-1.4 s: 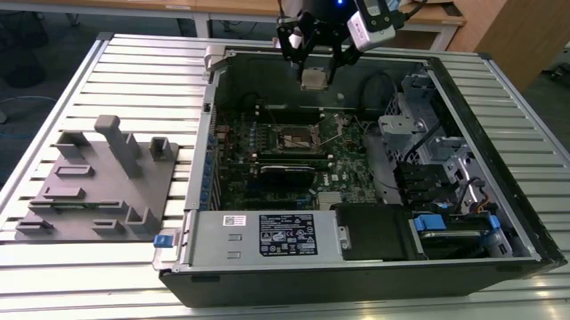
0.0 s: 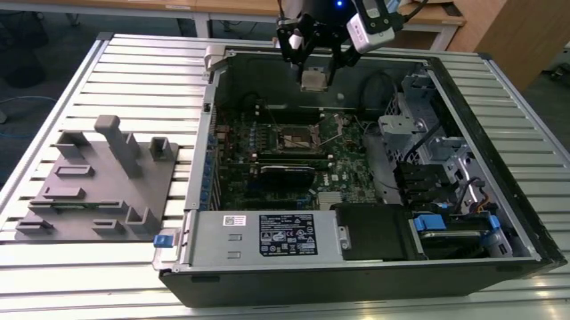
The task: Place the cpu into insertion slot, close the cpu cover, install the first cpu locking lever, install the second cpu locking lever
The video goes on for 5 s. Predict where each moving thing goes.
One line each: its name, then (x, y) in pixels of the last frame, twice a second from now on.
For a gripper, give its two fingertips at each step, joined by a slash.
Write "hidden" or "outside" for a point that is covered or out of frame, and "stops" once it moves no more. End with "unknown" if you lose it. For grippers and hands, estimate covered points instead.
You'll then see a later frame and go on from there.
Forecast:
square silver CPU: (313, 81) (313, 82) (313, 82) (313, 83) (313, 83) (313, 84) (313, 87) (312, 88) (312, 89) stops

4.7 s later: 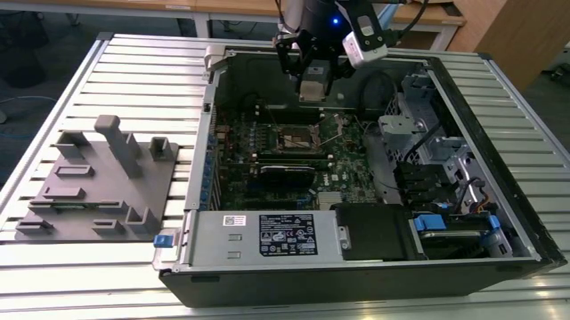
square silver CPU: (312, 91) (310, 94) (309, 97) (307, 100) (306, 104) (306, 104) (306, 106) stops
gripper: (323, 100)/(298, 99) (322, 103)/(298, 101) (320, 105)/(296, 104) (318, 109)/(294, 108) (317, 112)/(294, 111) (317, 112)/(293, 111) (316, 114)/(293, 113) stops

